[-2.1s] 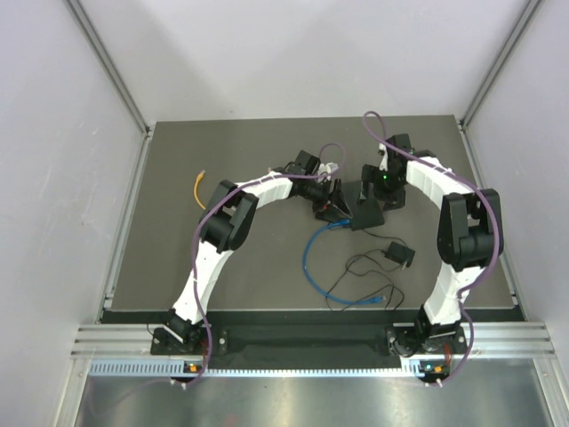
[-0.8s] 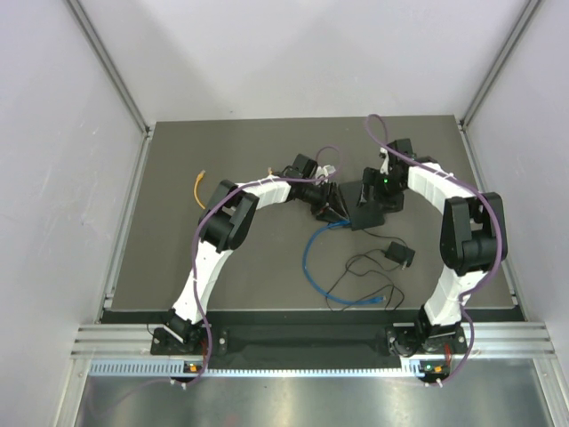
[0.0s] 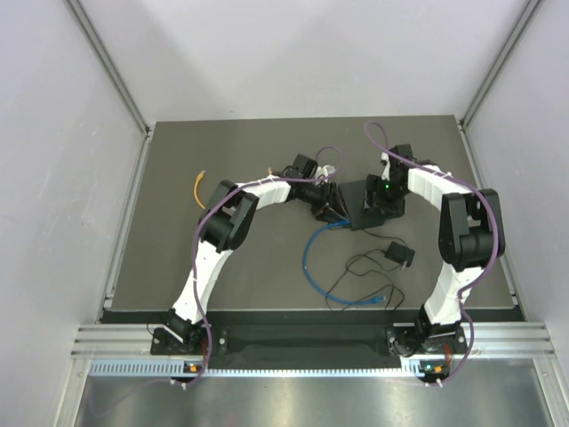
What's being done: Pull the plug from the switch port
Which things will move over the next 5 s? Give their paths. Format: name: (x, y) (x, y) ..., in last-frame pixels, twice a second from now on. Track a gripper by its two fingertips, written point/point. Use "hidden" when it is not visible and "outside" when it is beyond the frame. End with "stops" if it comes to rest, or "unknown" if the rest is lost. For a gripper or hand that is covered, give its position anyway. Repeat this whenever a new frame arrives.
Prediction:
robot's left gripper: (342, 223)/(348, 219) (343, 223)/(348, 220) (343, 223)/(346, 221) (344, 222)/(344, 222) (338, 224)/(346, 221) (340, 223)/(344, 221) (339, 225)/(343, 223) (337, 226)/(340, 225) stops
robot's right gripper: (362, 214)/(381, 219) (362, 214)/(381, 219) (361, 214)/(380, 219) (361, 214)/(380, 217) (359, 215)/(375, 217) (357, 216)/(374, 218) (356, 216)/(373, 219) (356, 216)/(372, 219) (356, 216)/(372, 219) (352, 220)/(375, 218) (344, 229)/(367, 222)

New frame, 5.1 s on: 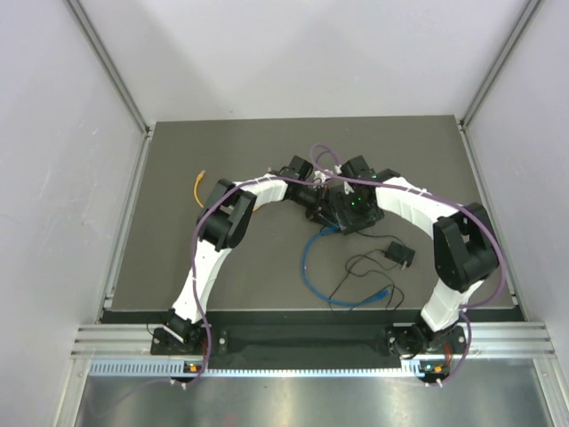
black network switch: (352, 207) (352, 207) (351, 207) (349, 205) (347, 203) stops
blue ethernet cable: (311, 287) (311, 287) (312, 288) (314, 289) (313, 289) (310, 288) (301, 271) (287, 250) (268, 238) (274, 228) (282, 221)
black power adapter with cord: (380, 265) (380, 265) (380, 265) (380, 265) (380, 265) (380, 265) (378, 264) (373, 260) (365, 254) stops
robot's left gripper: (338, 227)/(338, 227) (337, 227)/(337, 227) (336, 228)/(336, 228) (336, 224)/(336, 224) (326, 230)/(326, 230) (323, 229)/(323, 229) (327, 201)/(327, 201) (297, 174)/(297, 174) (273, 158)/(273, 158) (280, 147)/(280, 147) (289, 138)/(289, 138)
robot's right gripper: (345, 229)/(367, 223) (347, 231)/(368, 225) (347, 231)/(369, 228) (347, 228)/(368, 228) (350, 227)/(372, 227) (352, 229)/(374, 229) (351, 219)/(374, 219) (351, 219)/(374, 218) (351, 219)/(374, 218) (335, 226)/(354, 224) (333, 255)/(346, 252)

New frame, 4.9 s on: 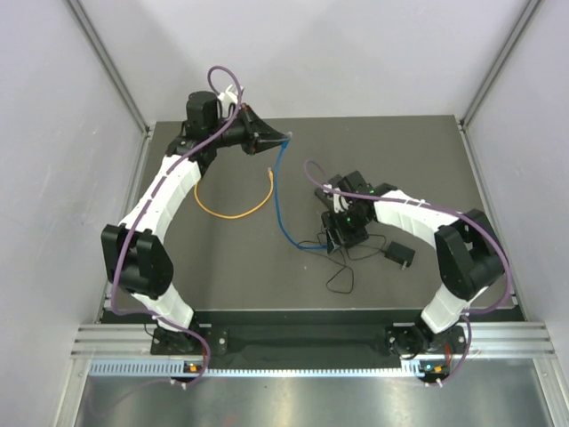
blue ethernet cable: (280, 222) (287, 218) (288, 214) (283, 202) (278, 178) (274, 154) (264, 183) (254, 214) (247, 221) stops
robot's left gripper: (287, 138)/(287, 138) (292, 136)/(292, 136) (293, 140)/(293, 140) (295, 111)/(295, 111) (293, 89)/(293, 89) (270, 83)/(270, 83) (239, 123)/(239, 123) (219, 159)/(219, 159) (201, 168)/(208, 163) (203, 173)/(216, 163) (271, 178)/(280, 173)
robot's right gripper: (329, 252)/(345, 247) (344, 250)/(344, 250) (362, 242)/(362, 242) (358, 245)/(359, 245) (362, 247)/(363, 247) (360, 248)/(363, 248) (359, 246)/(362, 246) (358, 246)/(362, 246) (354, 245)/(358, 245) (349, 256)/(351, 255) (346, 277)/(358, 274)

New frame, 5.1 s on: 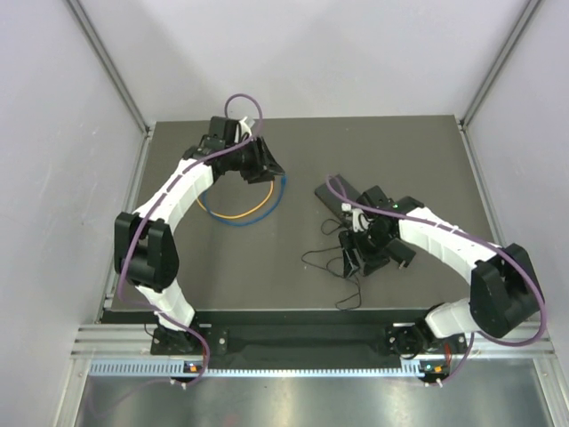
black network switch: (343, 200) (343, 200) (343, 200) (343, 200) (344, 201) (344, 201) (345, 202) (346, 202) (348, 204) (357, 210) (365, 231)
robot's left gripper: (275, 178)/(284, 173) (301, 194)/(309, 189) (318, 210)/(326, 208) (330, 224)/(340, 225) (332, 227)/(341, 228) (335, 229)/(341, 231) (340, 234)/(340, 234) (341, 236)/(341, 236) (341, 237)/(341, 237) (339, 234)/(339, 234) (331, 241)/(331, 241)
robot's right gripper: (346, 276)/(364, 273) (358, 209)/(382, 208) (349, 200)/(365, 202) (348, 199)/(361, 202) (346, 207)/(360, 210) (347, 209)/(361, 211) (349, 216)/(360, 216) (346, 225)/(346, 225) (339, 225)/(339, 225) (345, 220)/(345, 220) (348, 216)/(348, 216)

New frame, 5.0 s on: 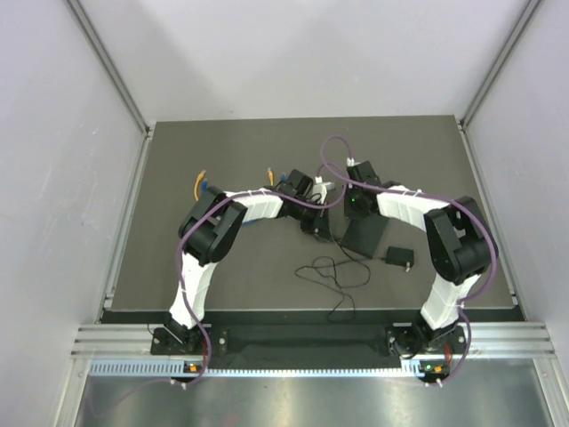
black network switch: (365, 231) (367, 231) (367, 232) (367, 233) (368, 234) (369, 234) (371, 234) (371, 234) (376, 232) (384, 230) (384, 230)
black power adapter with cord: (363, 268) (363, 268) (363, 268) (363, 268) (363, 268) (364, 269) (368, 269) (369, 269) (371, 267) (376, 264) (374, 263)
robot's left gripper: (332, 241)/(332, 241) (328, 238)/(332, 239) (337, 226)/(341, 228) (340, 241)/(344, 242) (340, 246)/(341, 246) (343, 250)/(343, 250) (347, 250)/(347, 250) (347, 249)/(348, 249) (345, 244)/(345, 244) (331, 227)/(331, 227) (327, 217)/(327, 217)
robot's right gripper: (348, 216)/(348, 216) (357, 203)/(373, 205) (376, 217)/(391, 222) (378, 218)/(394, 223) (375, 225)/(390, 231) (361, 221)/(380, 225) (358, 229)/(362, 230) (351, 241)/(351, 241) (351, 241)/(351, 241) (368, 247)/(368, 247) (359, 218)/(364, 219)

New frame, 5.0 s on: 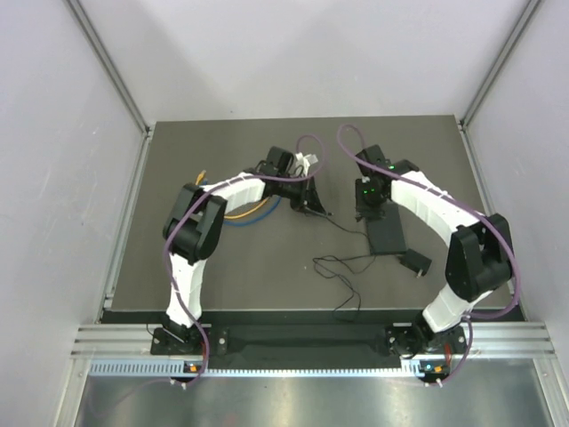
black power adapter with cord: (374, 262) (374, 263) (372, 262) (371, 261) (372, 263) (354, 245) (324, 215) (315, 205) (315, 247) (313, 252) (313, 251)
robot's left gripper: (326, 215)/(326, 215) (323, 224)/(323, 224) (323, 225)/(323, 224) (311, 219)/(312, 219) (309, 222)/(309, 222) (311, 181)/(311, 181) (286, 112)/(287, 112) (290, 130)/(290, 130) (295, 200)/(295, 200) (285, 218)/(294, 216) (283, 208)/(297, 207)
robot's right gripper: (361, 219)/(368, 219) (404, 228)/(425, 254) (410, 251)/(417, 281) (414, 246)/(413, 275) (420, 257)/(421, 269) (401, 220)/(410, 230) (327, 174)/(338, 179) (312, 156)/(322, 162) (314, 204)/(324, 209) (312, 216)/(332, 222) (346, 197)/(375, 199)

